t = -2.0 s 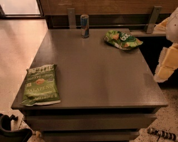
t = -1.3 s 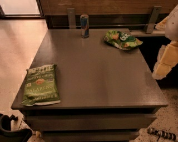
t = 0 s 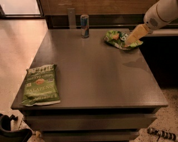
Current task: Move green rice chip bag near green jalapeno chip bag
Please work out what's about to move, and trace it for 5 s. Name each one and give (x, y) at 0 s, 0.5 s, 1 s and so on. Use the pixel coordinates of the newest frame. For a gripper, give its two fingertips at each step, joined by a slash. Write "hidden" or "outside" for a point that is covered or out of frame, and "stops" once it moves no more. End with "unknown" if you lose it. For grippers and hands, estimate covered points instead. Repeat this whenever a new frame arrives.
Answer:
green rice chip bag: (123, 40) (123, 40) (123, 40) (122, 40) (121, 40) (120, 40) stops
robot gripper with yellow fingers: (127, 44)/(136, 29) (124, 45)/(133, 31) (121, 47)/(129, 34) (116, 48)/(123, 36) (114, 47)/(120, 37) (115, 46)/(119, 38) (115, 44)/(118, 40) stops

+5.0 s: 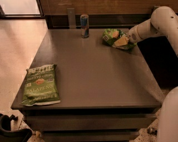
green rice chip bag: (119, 39) (119, 39) (119, 39) (123, 33) (128, 28) (131, 27) (128, 31) (118, 41) (103, 54) (98, 57) (93, 61)
robot gripper with yellow fingers: (115, 44)/(118, 40) (115, 44)/(118, 40) (115, 44)/(118, 40) (121, 38)/(124, 33) (127, 33)/(129, 27) (130, 32)/(133, 25) (127, 36)/(131, 28) (118, 48)/(121, 37) (105, 61)/(107, 46) (101, 64)/(102, 49) (97, 68)/(96, 52)

